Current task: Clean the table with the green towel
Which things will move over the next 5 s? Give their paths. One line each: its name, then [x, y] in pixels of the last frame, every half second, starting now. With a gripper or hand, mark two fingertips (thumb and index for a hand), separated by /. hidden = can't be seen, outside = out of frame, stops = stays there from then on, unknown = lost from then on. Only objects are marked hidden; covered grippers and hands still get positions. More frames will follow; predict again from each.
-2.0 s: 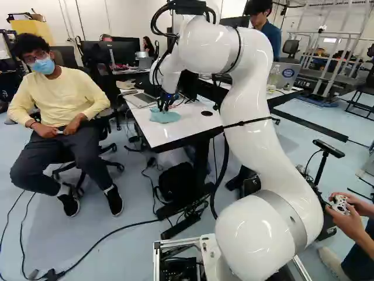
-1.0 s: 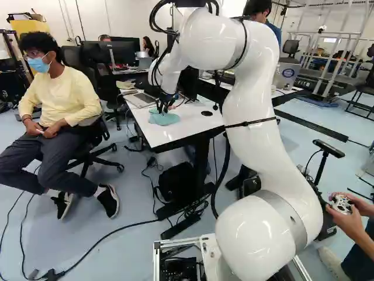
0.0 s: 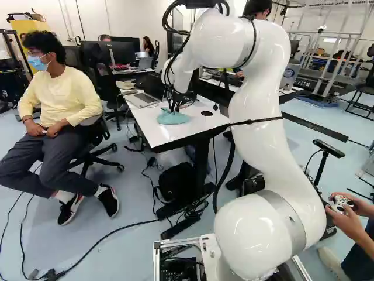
green towel: [172, 118] [171, 114] [165, 115] [160, 117] [162, 119] [169, 118] [170, 117] [170, 115] [170, 113] [169, 112] [168, 109]
seated person's left hand: [46, 130]/[43, 135] [53, 132]/[51, 136] [60, 132]/[57, 136] [66, 132]/[63, 136] [66, 132]/[63, 137] [66, 132]/[63, 137] [66, 132]/[63, 137] [66, 132]/[63, 137] [66, 132]/[63, 137] [68, 132]/[66, 137] [73, 131]/[70, 136]
seated person's right hand: [48, 131]/[49, 136] [59, 131]/[58, 136] [66, 129]/[66, 134] [72, 127]/[73, 132] [73, 128]/[73, 133] [72, 128]/[73, 133] [72, 128]/[73, 133] [72, 128]/[73, 133] [72, 128]/[73, 133] [75, 127]/[75, 132] [78, 126]/[79, 131]
operator's left hand: [344, 206]/[326, 207] [346, 206]/[327, 207] [349, 206]/[327, 206] [352, 207]/[328, 206] [352, 205]/[327, 206] [349, 203]/[326, 207] [347, 204]/[326, 207] stops
robot's right gripper: [172, 114]/[174, 114] [168, 111]/[171, 111] [161, 110]/[164, 110] [155, 113]/[158, 112] [160, 115]/[163, 115] [168, 115]/[170, 115] [172, 112]/[175, 112] [168, 110]/[170, 110] [166, 110]/[168, 110] [166, 107]/[168, 107] [166, 103]/[168, 103]

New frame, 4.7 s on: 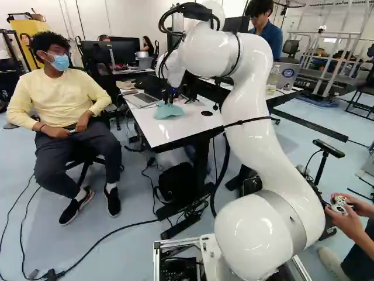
green towel: [168, 111] [168, 108] [169, 104] [169, 101] [169, 98] [172, 98] [175, 98] [178, 97] [187, 98] [196, 99] [203, 99]
white game controller: [340, 205] [340, 205] [333, 202] [327, 199] [324, 197] [325, 196] [326, 195] [328, 194] stops
seated person's left hand: [70, 131]/[67, 136] [75, 131]/[72, 136] [71, 131]/[68, 136] [67, 132]/[64, 136] [51, 126]/[51, 135] [51, 125]/[51, 133] [51, 124]/[50, 131] [51, 122]/[50, 129] [59, 132]/[58, 137] [69, 133]/[69, 138] [72, 132]/[72, 137]
seated person's right hand: [76, 126]/[77, 132] [80, 125]/[80, 131] [76, 126]/[77, 132] [73, 127]/[73, 133] [63, 132]/[64, 139] [55, 102]/[53, 105] [47, 71]/[42, 70] [39, 41]/[31, 35] [45, 48]/[38, 42] [47, 53]/[41, 50] [46, 58]/[40, 54]
operator's left hand: [345, 205]/[326, 208] [347, 205]/[326, 208] [340, 204]/[324, 207] [334, 202]/[323, 206] [329, 199]/[321, 204] [331, 198]/[323, 203] [334, 197]/[324, 202] [336, 196]/[325, 201] [336, 196]/[326, 201] [334, 195]/[327, 201] [333, 195]/[327, 201]
operator's right hand: [344, 200]/[331, 197] [345, 200]/[331, 197] [338, 198]/[326, 194] [332, 196]/[320, 191] [328, 194]/[317, 188] [330, 192]/[318, 187] [332, 191]/[319, 185] [333, 189]/[321, 184] stops
robot's right gripper: [165, 105]/[168, 105] [166, 102]/[168, 102] [166, 99]/[168, 99] [166, 95]/[168, 95] [166, 93]/[169, 93] [166, 90]/[169, 90] [168, 90]/[171, 91] [175, 92]/[177, 92] [183, 93]/[186, 93] [192, 93]/[195, 93] [200, 93]/[203, 93]

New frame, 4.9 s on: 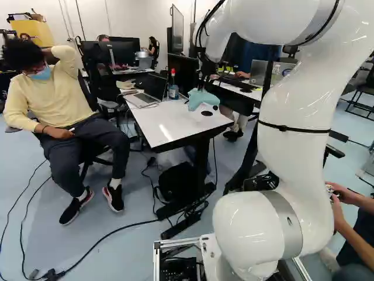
green towel: [202, 99] [206, 98] [206, 98] [206, 104] [205, 117] stops
white game controller: [329, 193] [330, 193] [330, 193] [330, 192] [330, 193] [330, 193] [337, 198] [341, 201] [340, 200] [339, 201] hidden
seated person's right hand: [46, 57]/[40, 53] [46, 61]/[41, 56] [47, 62]/[41, 58] [50, 67]/[44, 60] [50, 68]/[44, 63] [50, 72]/[45, 66] [50, 73]/[45, 67] [50, 73]/[46, 67] [51, 74]/[47, 68] [66, 97]/[60, 104] [72, 110]/[68, 118]
operator's left hand: [333, 195]/[327, 201] [330, 194]/[327, 201] [334, 197]/[327, 201] [328, 194]/[325, 200] [327, 194]/[325, 200] [328, 192]/[325, 200] [330, 198]/[328, 205] [334, 201]/[331, 207] [334, 201]/[331, 207] [335, 204]/[331, 208] [335, 205]/[331, 209]
operator's right hand: [333, 188]/[323, 183] [333, 188]/[323, 183] [333, 188]/[323, 183] [332, 185]/[323, 183] [330, 186]/[323, 183] [335, 191]/[324, 184] [340, 194]/[327, 189] [341, 196]/[330, 193] [340, 194]/[330, 190] [339, 195]/[331, 192] [341, 198]/[332, 194]
robot's right gripper: [199, 93]/[202, 93] [203, 92]/[206, 93] [203, 91]/[206, 92] [201, 91]/[207, 92] [195, 88]/[215, 91] [194, 88]/[216, 91] [194, 88]/[215, 91] [194, 90]/[215, 93] [194, 94]/[215, 96] [194, 100]/[215, 101] [193, 107]/[215, 108]

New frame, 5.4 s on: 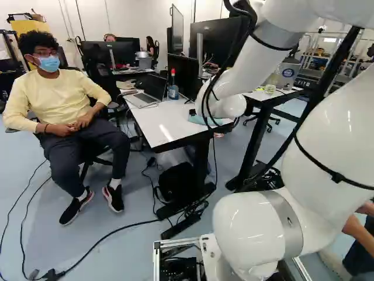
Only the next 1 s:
robot's right gripper: [193, 113]/[216, 114] [193, 120]/[217, 120] [193, 125]/[217, 124]

